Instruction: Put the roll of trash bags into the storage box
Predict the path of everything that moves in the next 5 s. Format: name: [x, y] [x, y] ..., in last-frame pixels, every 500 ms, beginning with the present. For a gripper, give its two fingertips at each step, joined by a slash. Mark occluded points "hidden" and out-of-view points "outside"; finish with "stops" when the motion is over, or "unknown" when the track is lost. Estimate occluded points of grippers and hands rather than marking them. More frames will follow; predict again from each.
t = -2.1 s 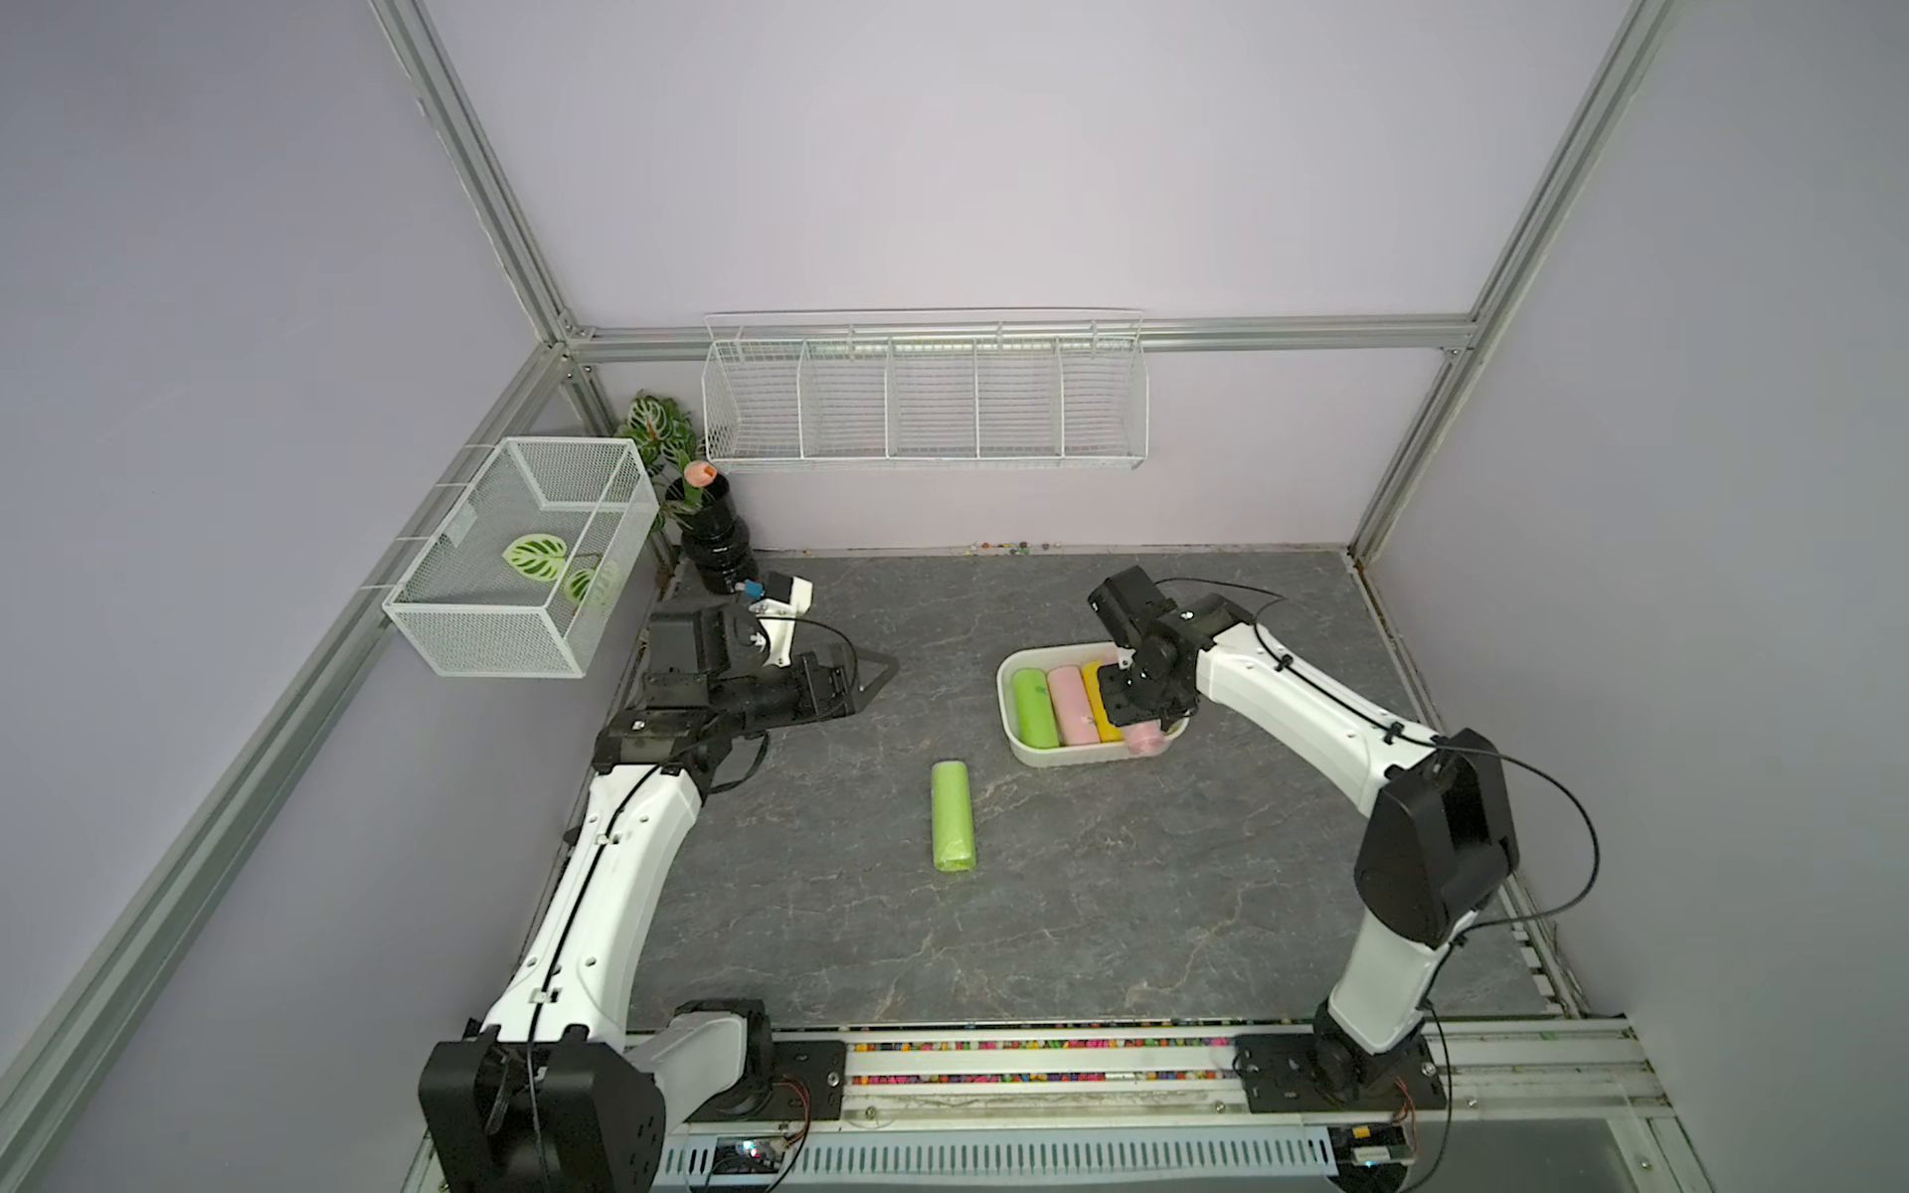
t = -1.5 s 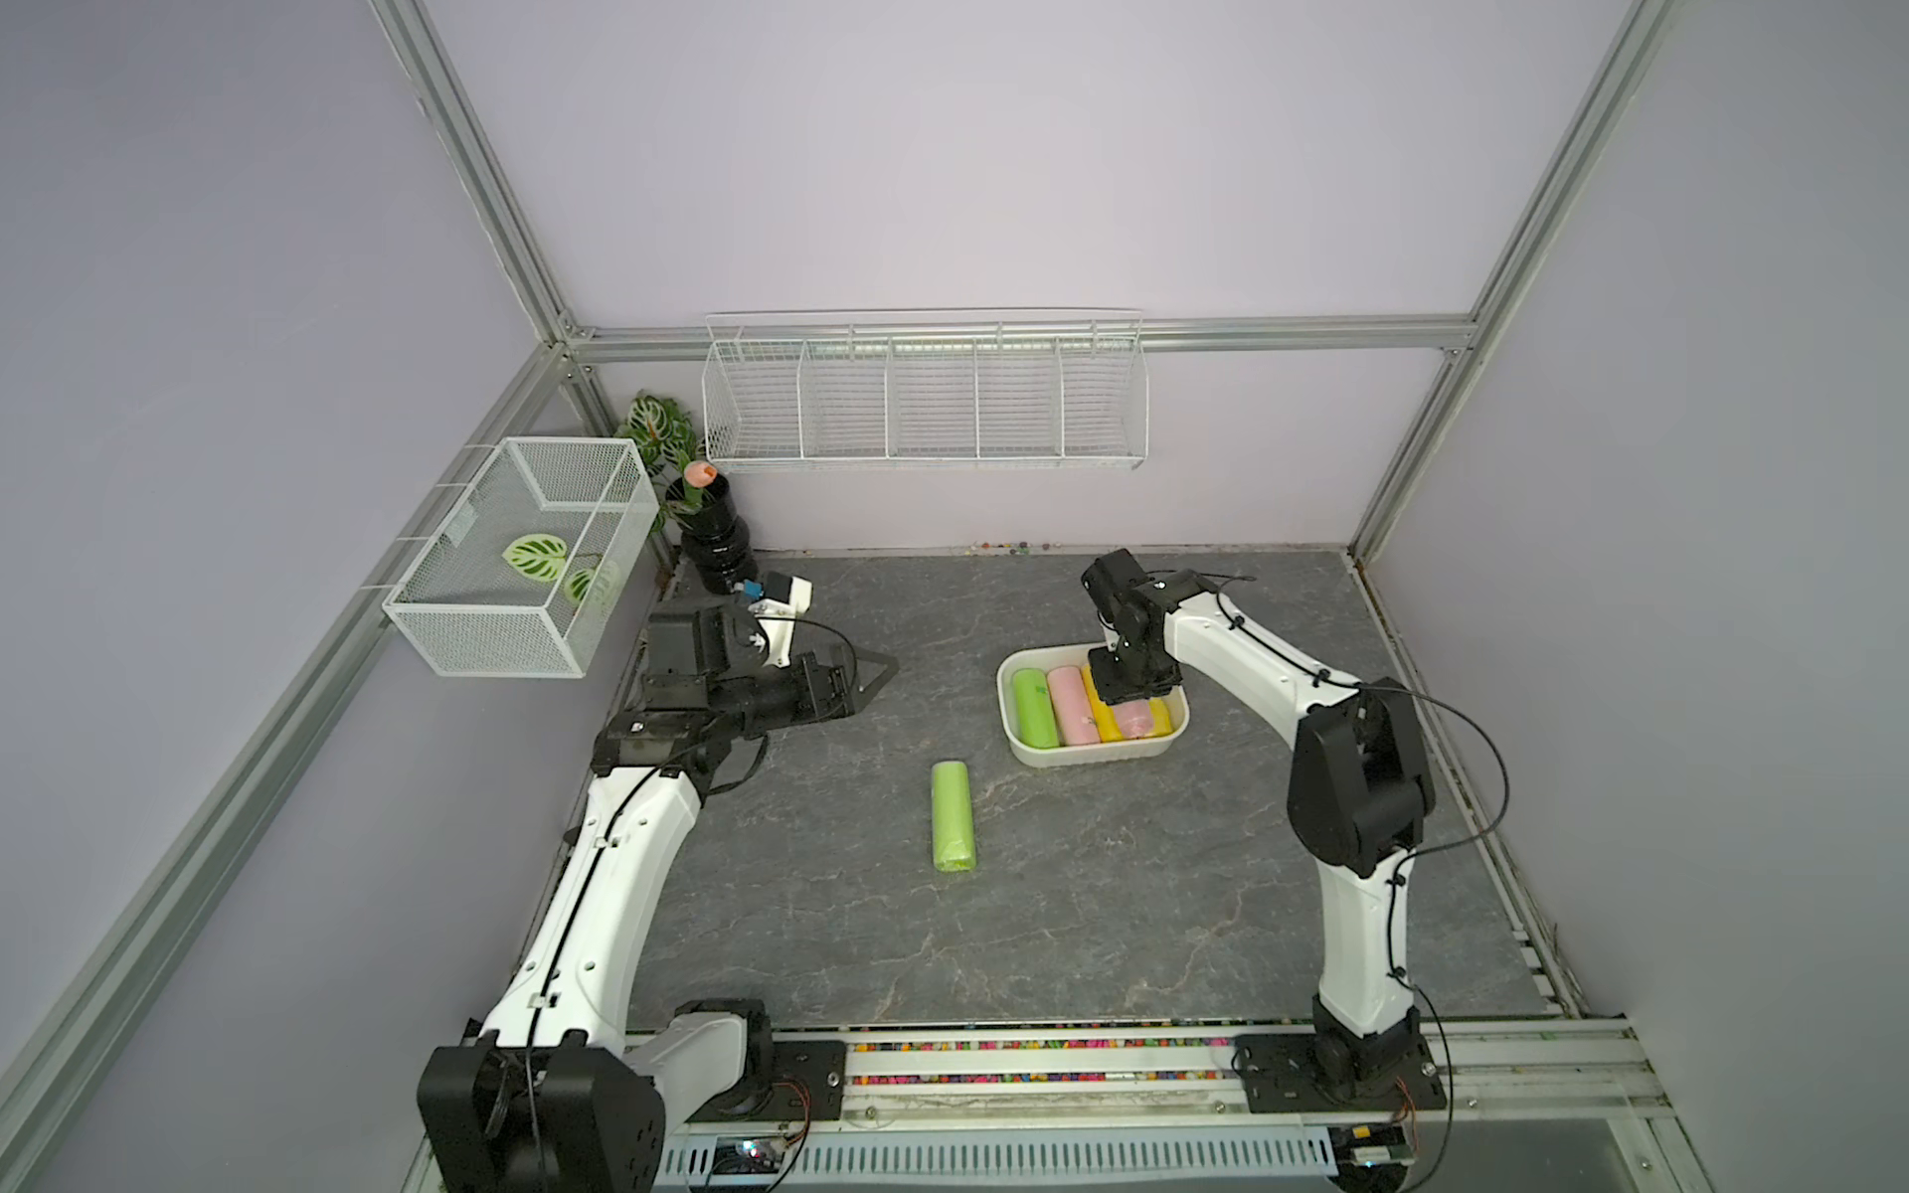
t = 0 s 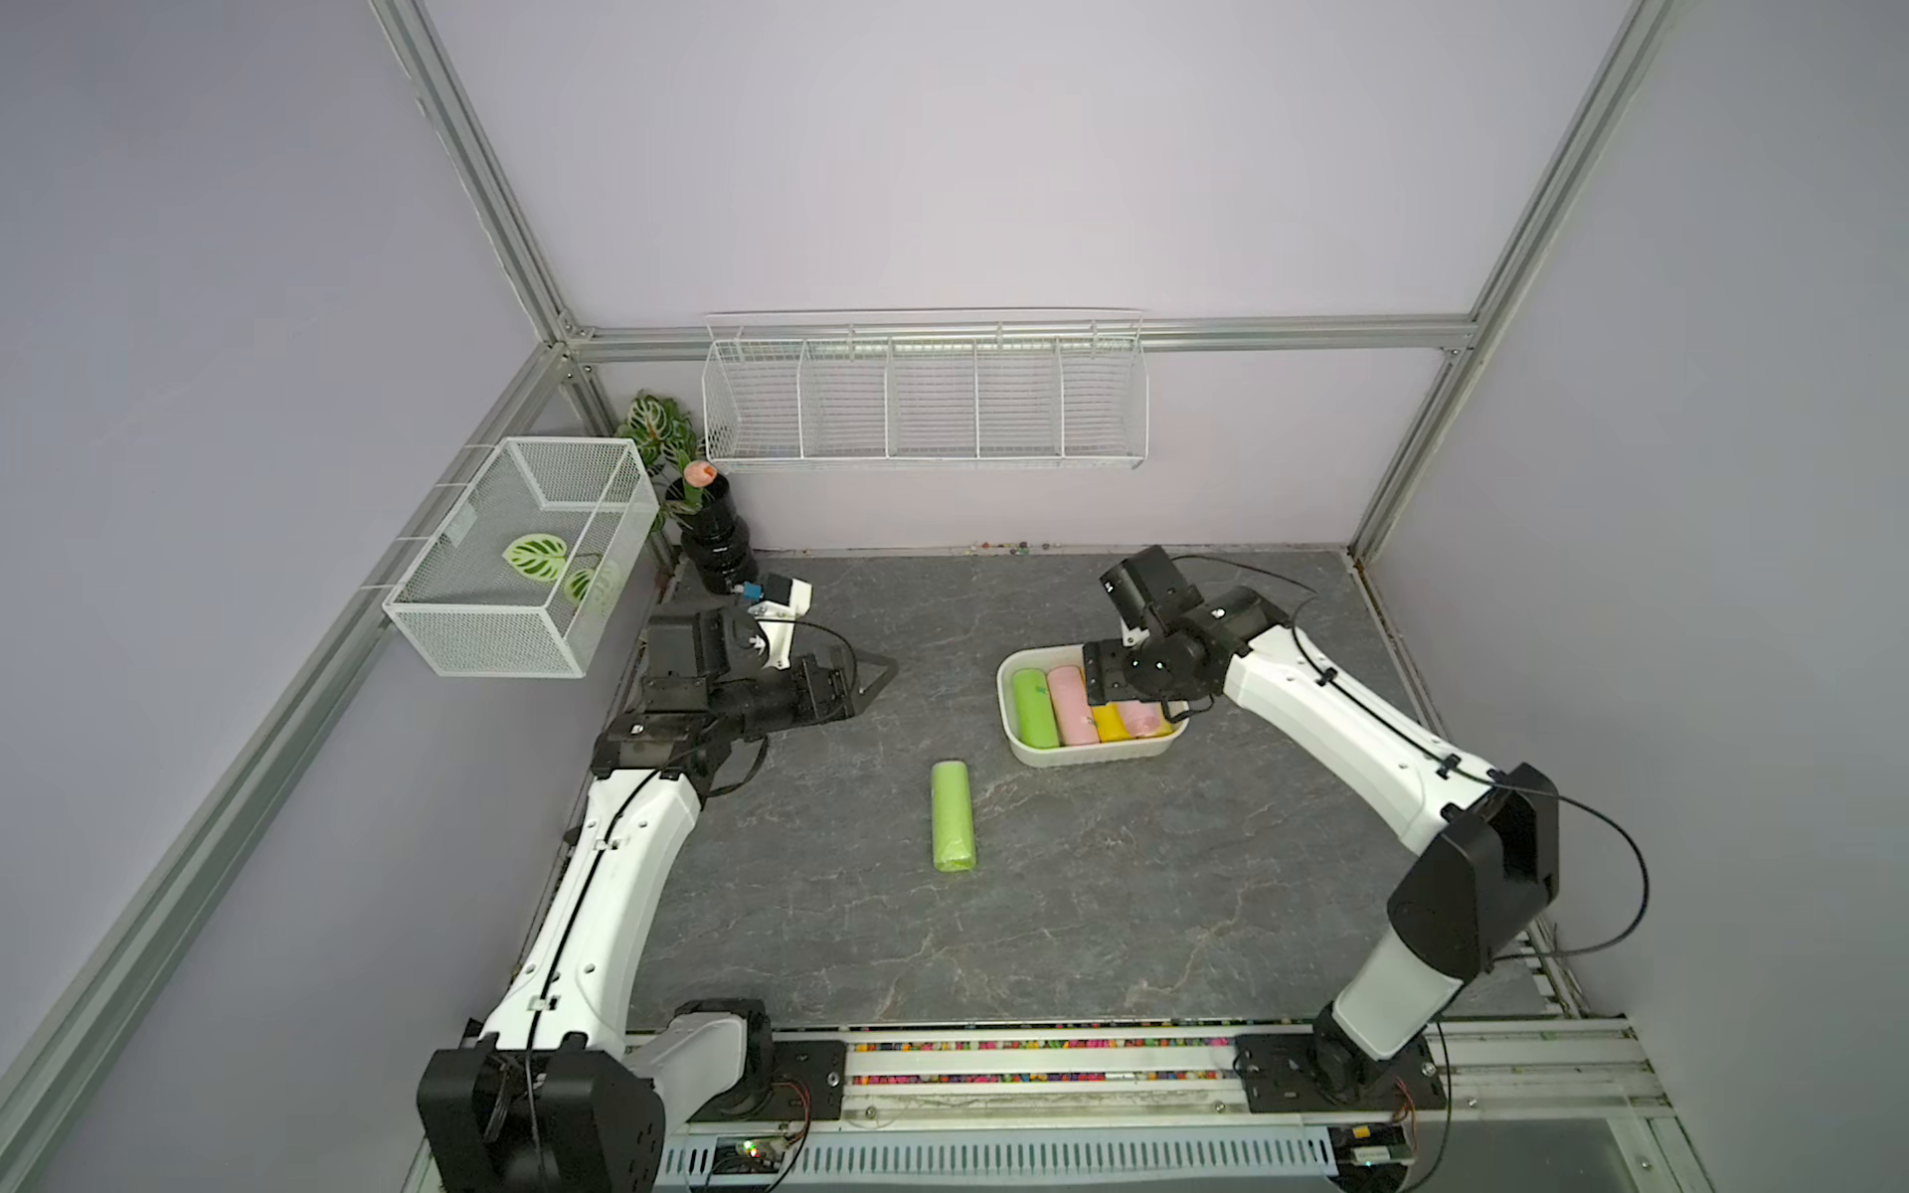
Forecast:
green trash bag roll: [951, 814] [951, 814] [951, 814] [951, 814] [955, 811] [985, 773] [1066, 703] [1114, 689] [1113, 689] [1101, 690] [1092, 692]
robot's right gripper: [1090, 684]/[1154, 681] [961, 790]/[1025, 787] [932, 806]/[995, 802] [915, 819]/[969, 813] [933, 825]/[965, 820] [958, 778]/[990, 769] [1056, 702]/[1087, 692] [1113, 694]/[1142, 686] [1105, 694]/[1133, 687] [1084, 698]/[1111, 691] [1073, 702]/[1121, 691]

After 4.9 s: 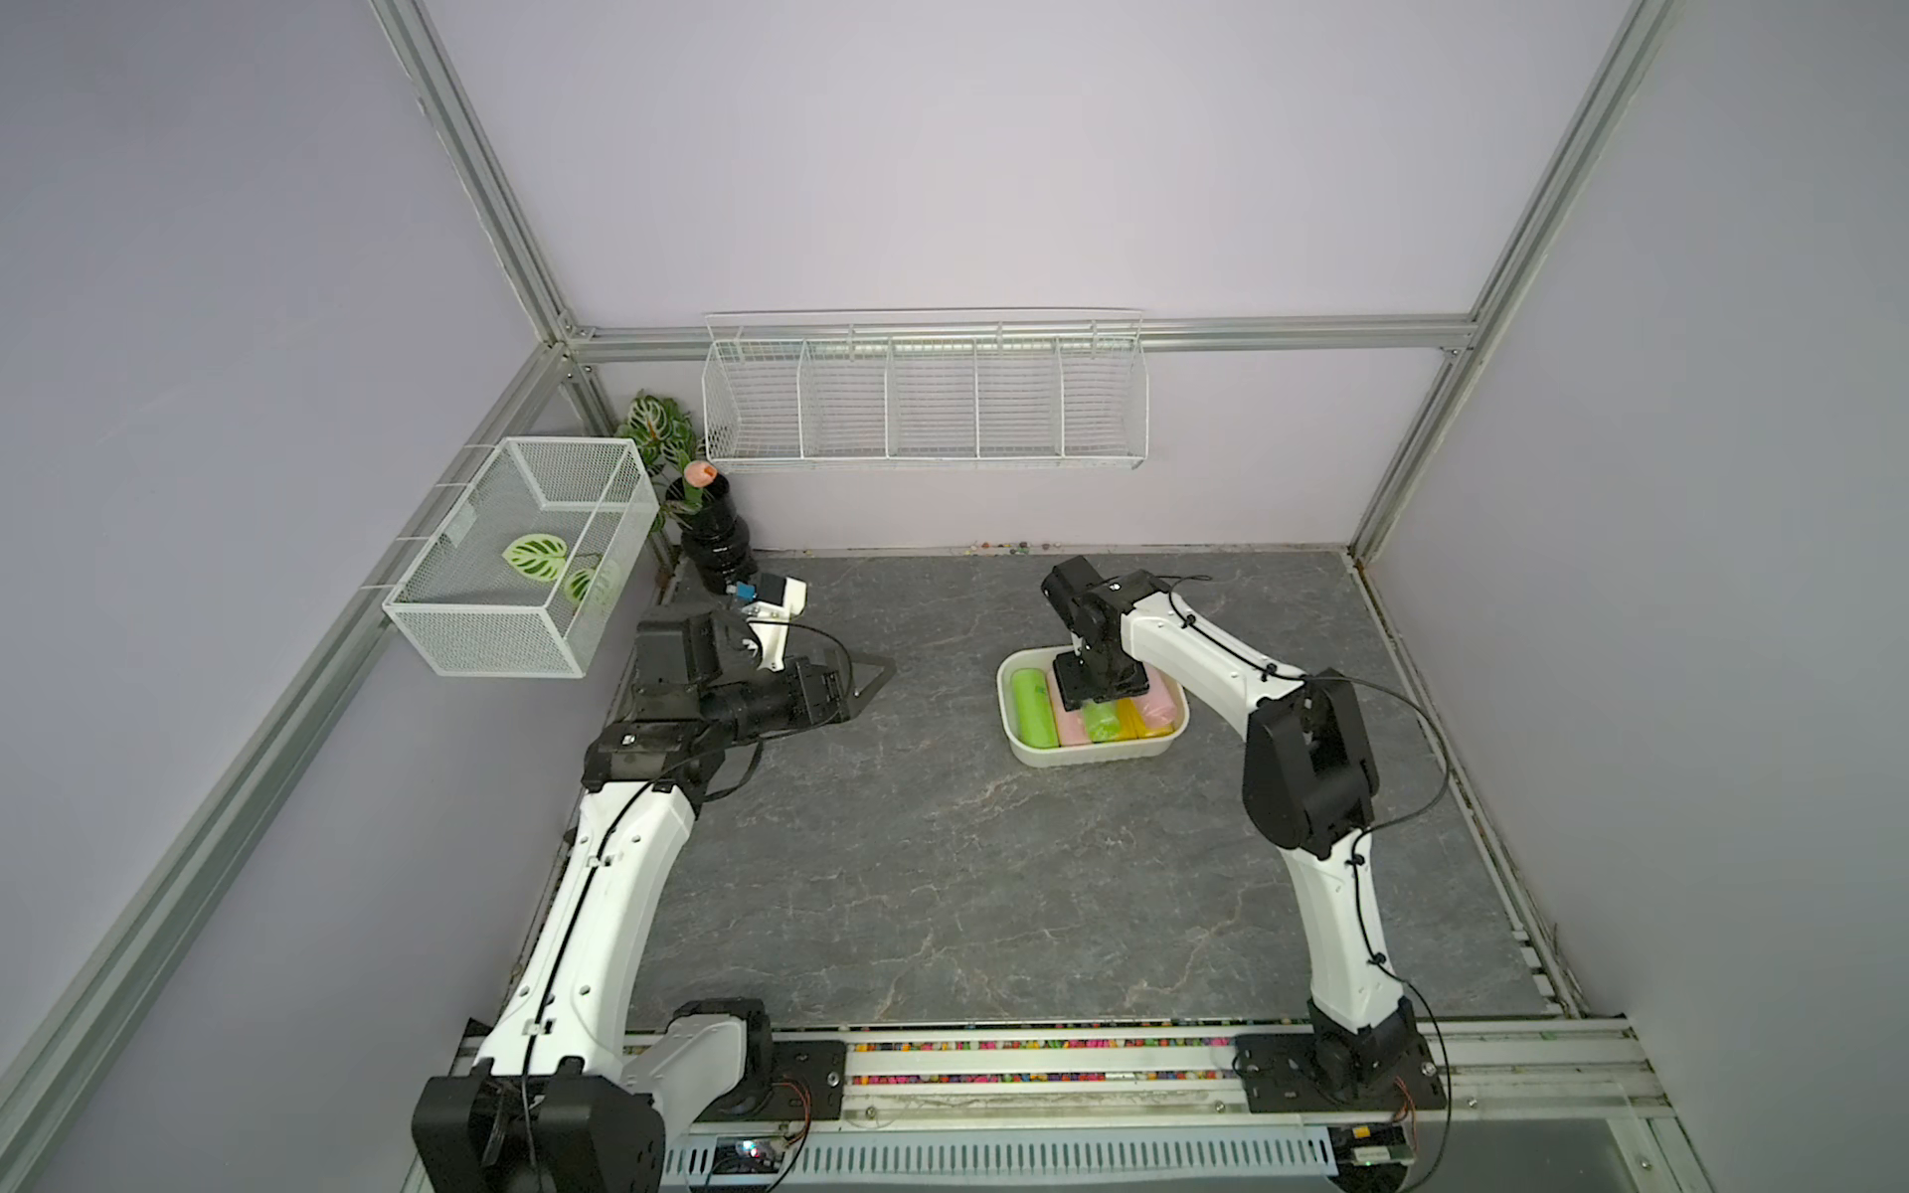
robot's left gripper: [842, 675]/[891, 666] [841, 675]/[891, 666] [817, 665]/[875, 661] [776, 667]/[841, 653] [693, 730]/[766, 696] [673, 717]/[751, 686] [701, 717]/[777, 695] [705, 716]/[780, 695] [705, 717]/[780, 697] [702, 736]/[778, 715] [700, 711]/[775, 689]
robot's right gripper: [1075, 702]/[1119, 692] [1073, 673]/[1128, 661] [1130, 646]/[1210, 630] [1249, 681]/[1338, 687] [1268, 720]/[1348, 734] [1279, 713]/[1358, 729] [1241, 726]/[1316, 733] [1244, 703]/[1319, 711] [1244, 704]/[1319, 712] [1240, 743]/[1315, 747] [1237, 698]/[1310, 701]

